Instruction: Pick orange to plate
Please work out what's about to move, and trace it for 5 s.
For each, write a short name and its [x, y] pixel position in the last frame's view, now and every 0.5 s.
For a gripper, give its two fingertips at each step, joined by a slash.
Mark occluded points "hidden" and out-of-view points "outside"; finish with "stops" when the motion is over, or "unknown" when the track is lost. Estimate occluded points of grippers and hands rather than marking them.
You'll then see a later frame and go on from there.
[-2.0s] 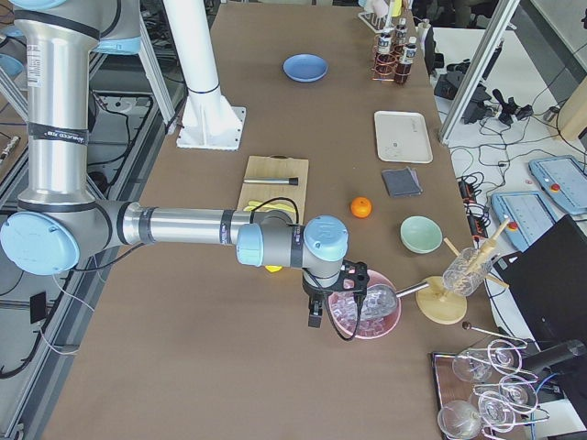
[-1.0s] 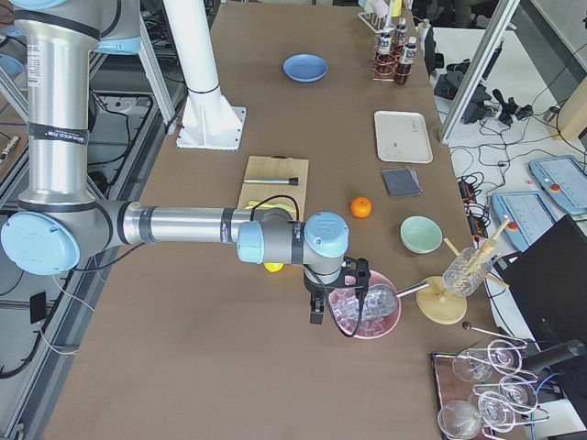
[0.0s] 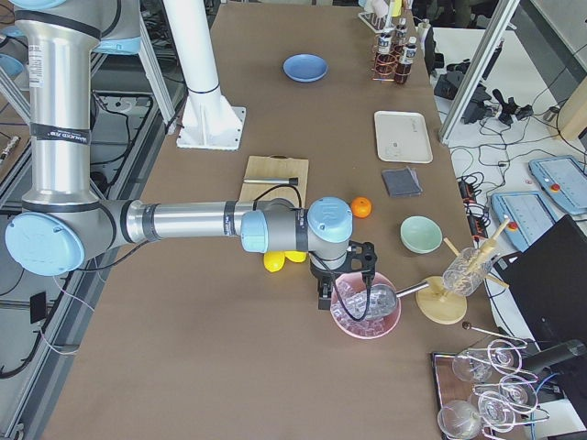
blue plate: [305, 68] [305, 68] [305, 68] [305, 68] [305, 68] [305, 68] [306, 71] [322, 85] [321, 108] [311, 126] [308, 130]
robot's left gripper: outside outside [330, 9]/[326, 13] [319, 41]/[316, 46] [311, 52]/[308, 57] [308, 58]/[305, 61] [309, 61]/[309, 62] [323, 72]/[323, 72] [323, 99]/[323, 99] [309, 115]/[309, 115] [308, 113]/[307, 116]
robot's right gripper: [326, 270]/[325, 302] [340, 242]/[343, 273] [340, 219]/[342, 246] [340, 202]/[339, 226] [337, 198]/[337, 221] [337, 198]/[337, 221] [337, 198]/[337, 221] [352, 193]/[352, 216] [358, 186]/[359, 208] stops

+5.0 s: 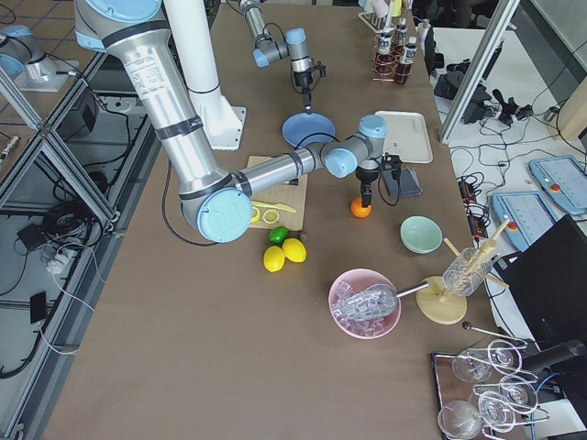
orange: [360, 207] [360, 207] [361, 208] [361, 209] [362, 202] [363, 190] [348, 169] [330, 147] [312, 126] stops
robot's left gripper: [308, 113]/[307, 116] [308, 109]/[307, 115] [309, 109]/[308, 114] [313, 103]/[312, 108] [331, 67]/[330, 72] [345, 17]/[339, 23] outside outside stops
robot's right gripper: [363, 187]/[364, 206] [363, 192]/[364, 211] [362, 195]/[363, 214] [359, 198]/[361, 216] [359, 201]/[360, 216] [362, 183]/[362, 198] [358, 163]/[356, 178] [330, 135]/[327, 147] [314, 121]/[310, 131] [309, 125]/[306, 135] [309, 123]/[305, 134]

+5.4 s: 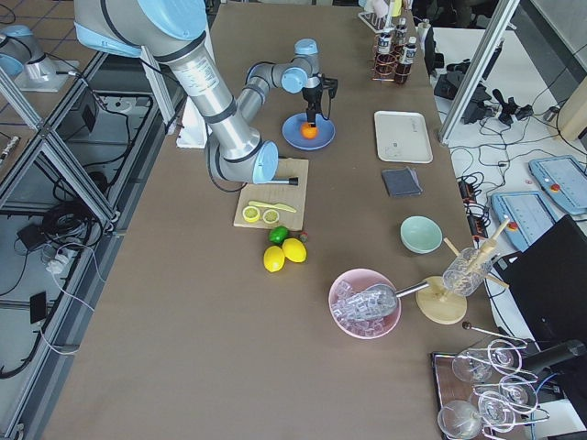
robot's right gripper: [318, 114]/[314, 127] [358, 145]/[358, 160] [366, 209]/[374, 232] [341, 269]/[349, 299] [319, 300]/[319, 334] [317, 302]/[316, 336] [316, 298]/[315, 332] [316, 297]/[315, 331] [316, 297]/[315, 331] [317, 296]/[315, 330] [317, 293]/[317, 327]

